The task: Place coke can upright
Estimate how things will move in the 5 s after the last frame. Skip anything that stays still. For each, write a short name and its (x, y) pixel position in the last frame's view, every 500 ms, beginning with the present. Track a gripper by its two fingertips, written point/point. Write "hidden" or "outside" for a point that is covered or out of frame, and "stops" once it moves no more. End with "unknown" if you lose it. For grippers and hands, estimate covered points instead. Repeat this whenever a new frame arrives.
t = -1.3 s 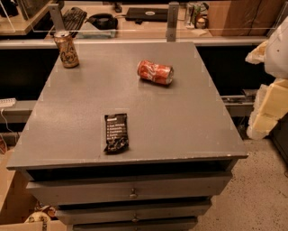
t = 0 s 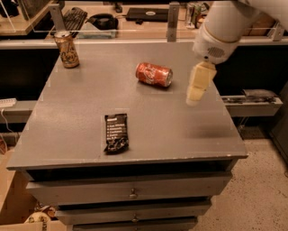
red Coca-Cola can: (154, 75) (155, 74) (155, 74) (155, 74) (155, 74) (152, 66) (152, 57) (153, 48) (157, 48) (161, 54) (165, 59)
robot gripper: (191, 103)/(198, 56) (166, 92)/(176, 52) (151, 87)/(162, 52) (144, 85)/(153, 57) (142, 82)/(148, 67) (138, 73)/(145, 57) (138, 63)/(143, 47) (139, 52)/(143, 36) (143, 51)/(147, 35) (150, 55)/(152, 38) (156, 59)/(158, 42)

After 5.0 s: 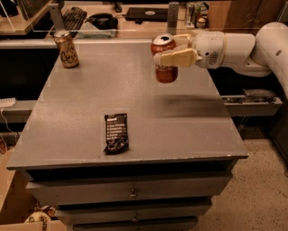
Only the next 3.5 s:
red Coca-Cola can: (165, 59) (163, 68) (163, 78) (162, 87) stops
robot gripper: (156, 59)/(158, 42) (156, 69)/(158, 52) (156, 79)/(158, 62) (157, 88)/(159, 70) (157, 90)/(159, 71) (166, 100)/(165, 67) (184, 96)/(182, 53) (198, 88)/(197, 41)

